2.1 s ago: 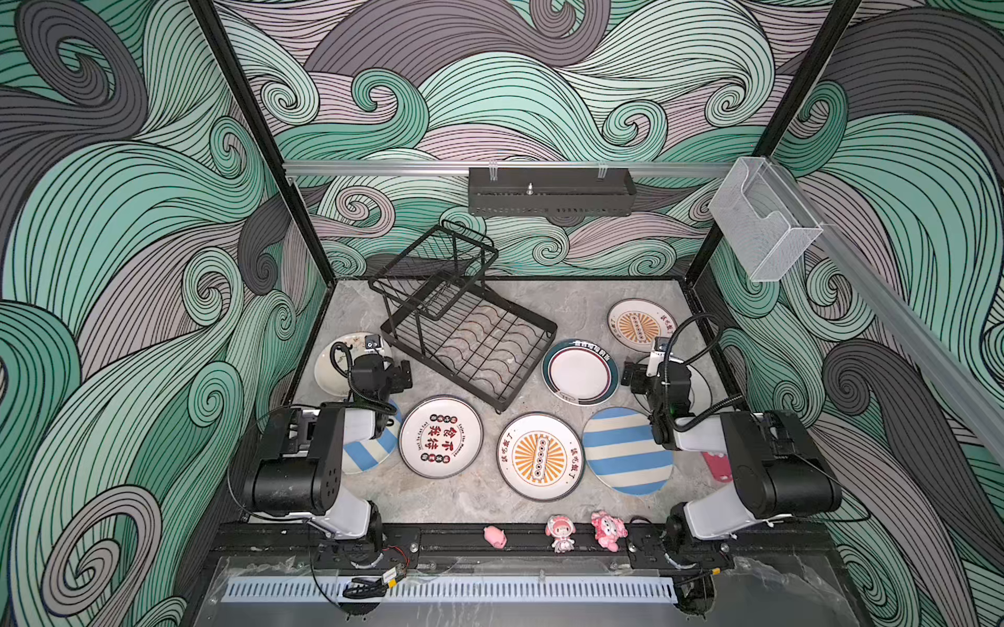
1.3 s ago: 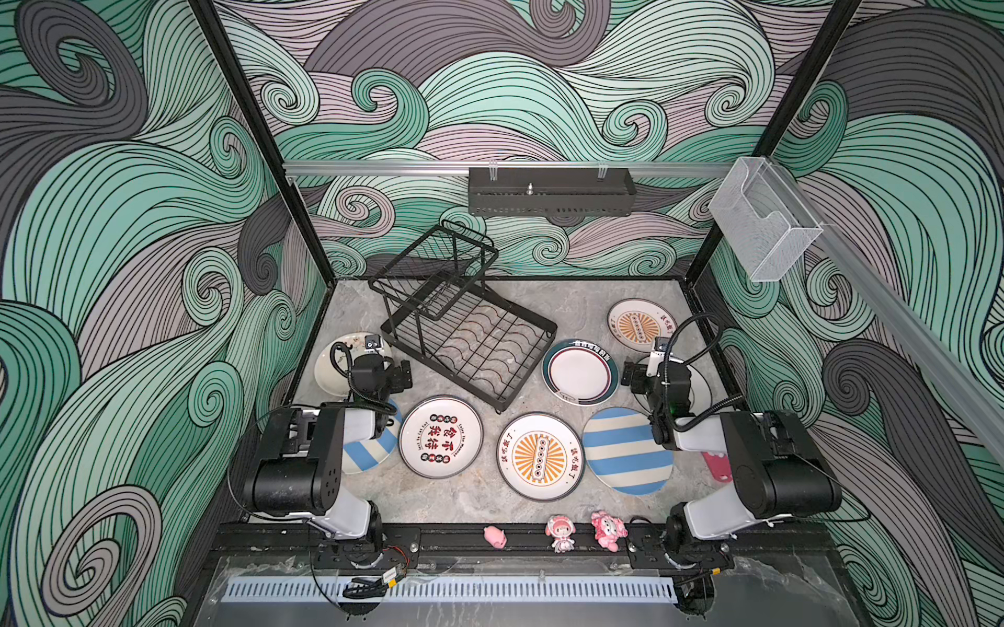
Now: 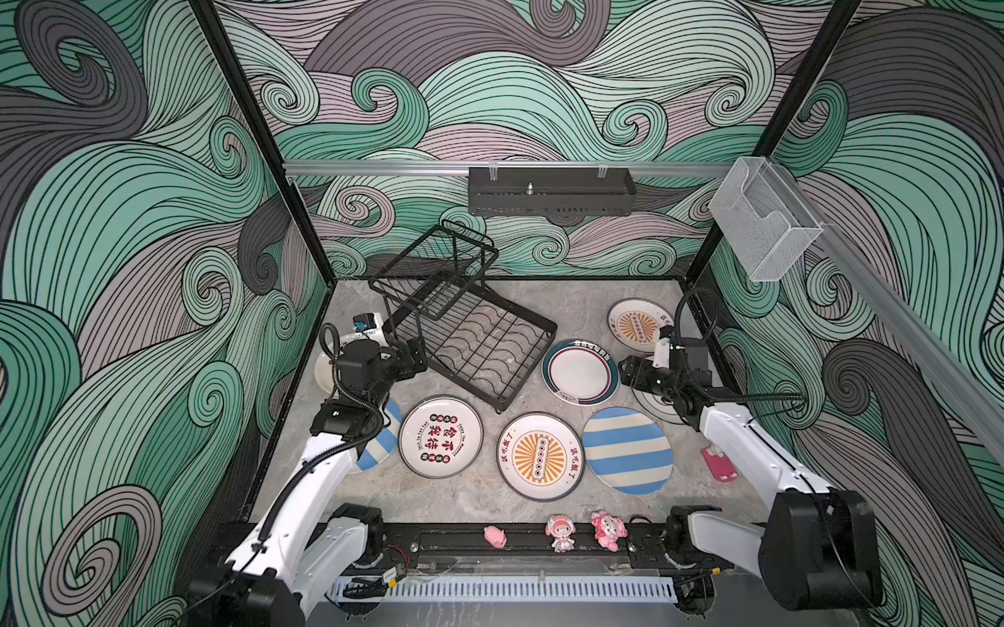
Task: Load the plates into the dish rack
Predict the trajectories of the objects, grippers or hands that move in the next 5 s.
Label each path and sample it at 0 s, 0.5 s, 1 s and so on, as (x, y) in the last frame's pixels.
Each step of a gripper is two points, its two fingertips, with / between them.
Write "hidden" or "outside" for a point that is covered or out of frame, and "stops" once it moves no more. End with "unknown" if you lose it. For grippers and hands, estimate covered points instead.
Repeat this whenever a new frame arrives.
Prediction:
white plate with green and red rim: (580, 371) (580, 371) (580, 371) (580, 371) (580, 371) (579, 370) (586, 368) (595, 354) (570, 301) (512, 236) (474, 214)
robot's left gripper: (384, 349)/(422, 338) (393, 368)/(429, 359) (397, 374)/(433, 365) (398, 374)/(433, 366) (398, 374)/(433, 366) (398, 376)/(433, 367) (398, 360)/(435, 357) (390, 376)/(430, 372) stops
robot's right gripper: (619, 366)/(648, 374) (608, 380)/(628, 390) (604, 383)/(621, 392) (603, 381)/(617, 388) (605, 380)/(613, 385) (609, 381)/(612, 383) (617, 372)/(619, 373) (635, 354)/(637, 355) (606, 292)/(608, 292) (543, 221)/(545, 221) (503, 205)/(505, 204)

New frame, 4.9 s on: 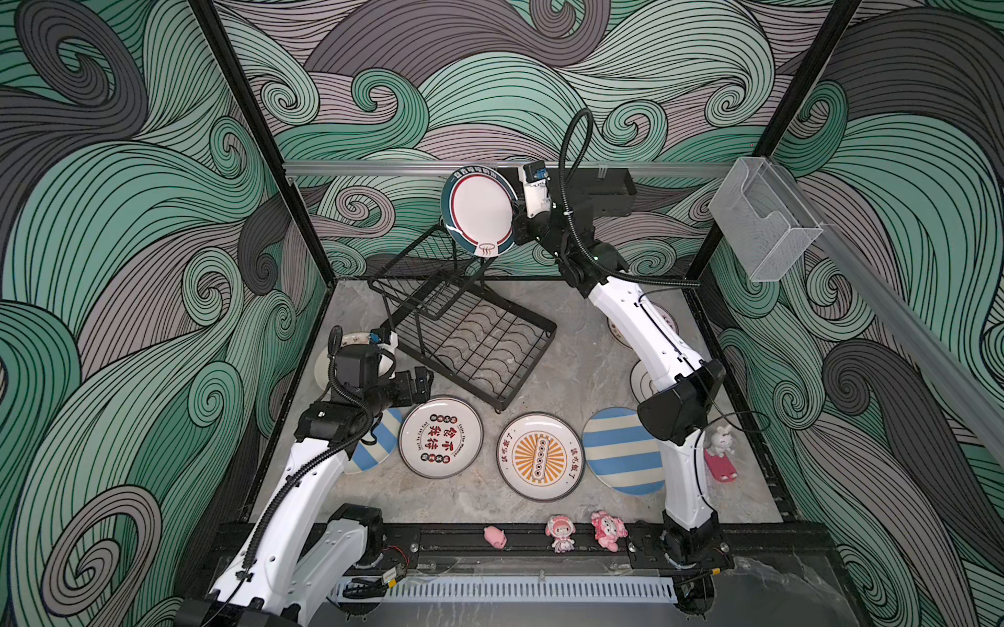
white plate with green and red rim: (480, 212) (460, 215) (456, 206) (455, 214) (456, 220) (456, 225) stops
robot's left gripper: (393, 378)/(432, 375) (392, 378)/(432, 375) (392, 378)/(431, 375) (391, 378)/(431, 375) (391, 378)/(431, 375) (391, 378)/(431, 375) (391, 378)/(431, 375) (390, 378)/(430, 374) (387, 376)/(427, 373) (400, 374)/(437, 370) (419, 376)/(453, 372)
robot's right gripper: (513, 202)/(515, 201) (490, 206)/(493, 205) (487, 196)/(490, 195) (482, 209)/(485, 208) (480, 214)/(482, 213) (479, 217)/(481, 216) (480, 215)/(486, 211) (471, 222)/(496, 209) (477, 211)/(515, 189) (544, 277)/(583, 260) (594, 376)/(632, 377)

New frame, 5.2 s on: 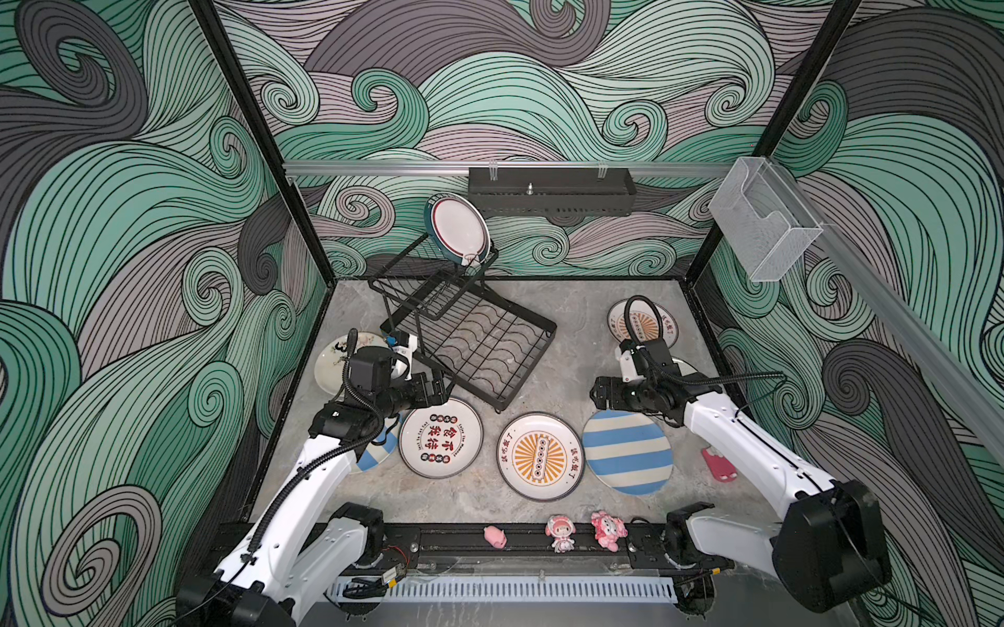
robot's left gripper: (423, 382)/(457, 378) (442, 417)/(475, 414) (453, 437)/(486, 438) (467, 443)/(500, 450) (476, 440)/(509, 451) (481, 441)/(513, 454) (489, 444)/(521, 458) (493, 448)/(524, 463) (493, 451)/(524, 465) (490, 451)/(522, 466) (499, 433)/(531, 448)
robot's right gripper: (591, 396)/(626, 398) (580, 435)/(606, 439) (574, 464)/(597, 467) (571, 470)/(590, 473) (570, 469)/(586, 473) (568, 468)/(582, 472) (564, 466)/(578, 470) (562, 461)/(574, 464) (563, 459)/(571, 461) (566, 449)/(567, 450) (583, 443)/(585, 444)

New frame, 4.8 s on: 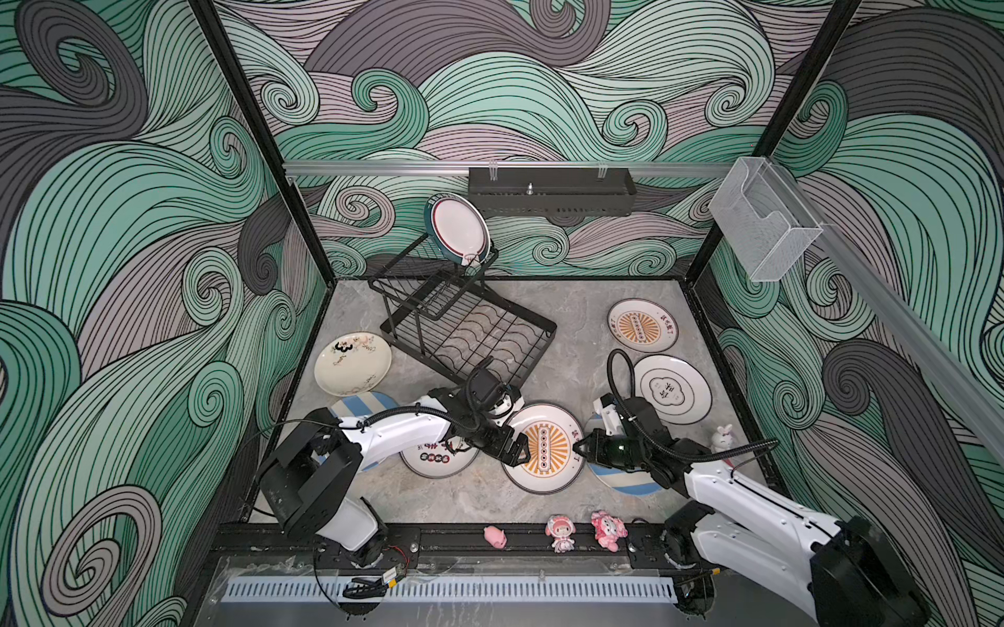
white plate with orange sunburst: (543, 447) (556, 423) (547, 348) (506, 269) (471, 225) (457, 212) (454, 216) (451, 213) (449, 222) (449, 231) (450, 232)
robot's left gripper: (498, 444)/(529, 459) (478, 405)/(511, 416) (408, 381)/(445, 376) (402, 391)/(438, 386) stops
robot's right gripper: (574, 448)/(576, 449) (591, 426)/(593, 426) (583, 348)/(585, 348) (542, 256)/(545, 255) (500, 226)/(502, 225) (489, 211)/(492, 210) (482, 221)/(485, 220) (480, 215)/(483, 214) (478, 220)/(480, 219) (475, 231)/(477, 230) (474, 233)/(477, 232)

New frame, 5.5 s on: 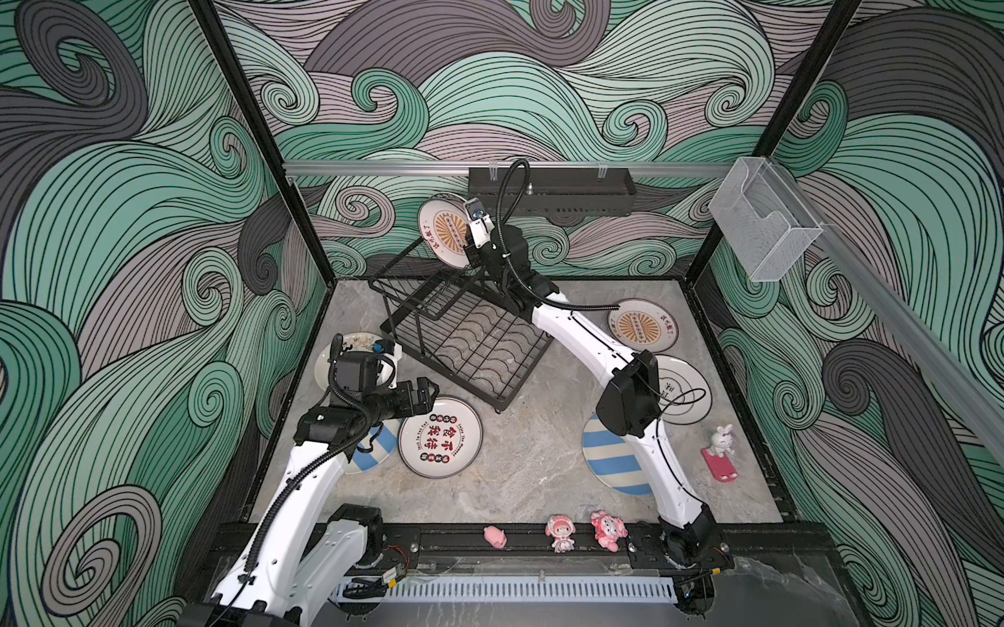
blue and white striped plate: (627, 450) (627, 450) (627, 450) (627, 450) (627, 450) (627, 450) (627, 450) (622, 448) (597, 436) (576, 424) (573, 422)
robot's left gripper: (401, 393)/(437, 388) (400, 392)/(437, 388) (401, 391)/(438, 387) (411, 391)/(446, 387) (420, 392)/(452, 388) (434, 408)/(468, 406) (437, 405)/(471, 403) (437, 404)/(470, 402) (435, 405)/(469, 403) (431, 407)/(465, 405) (444, 412)/(478, 413)
robot's right gripper: (468, 226)/(481, 220) (467, 229)/(490, 217) (495, 225)/(526, 209) (581, 332)/(617, 323) (593, 409)/(630, 410) (585, 430)/(623, 434) (574, 436)/(609, 440) (555, 436)/(589, 436) (528, 430)/(558, 427) (509, 433)/(536, 428) (567, 405)/(600, 409)

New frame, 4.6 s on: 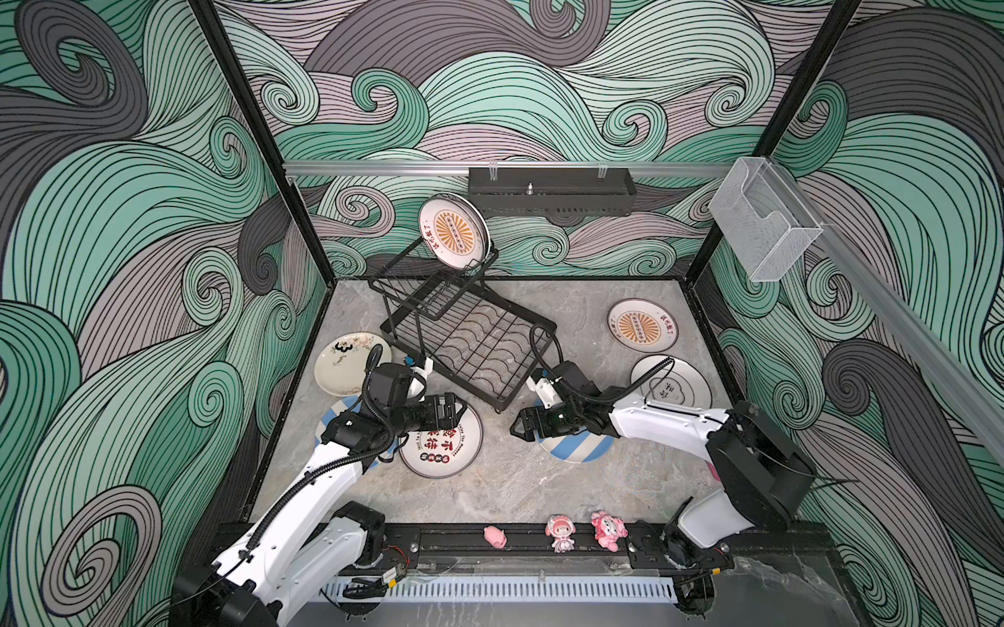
robot's left gripper: (432, 407)/(466, 405) (448, 413)/(482, 415) (479, 422)/(512, 432) (509, 421)/(542, 436) (526, 427)/(558, 444) (535, 421)/(568, 438) (532, 421)/(565, 438) (516, 422)/(552, 438) (529, 424)/(563, 441) stops
robot's right gripper: (512, 432)/(540, 428) (581, 407)/(616, 413) (595, 412)/(628, 423) (590, 416)/(619, 428) (589, 413)/(617, 426) (590, 413)/(616, 426) (589, 412)/(612, 425) (589, 412)/(612, 425) (588, 411)/(610, 424) (590, 413)/(602, 426) (594, 412)/(600, 418)

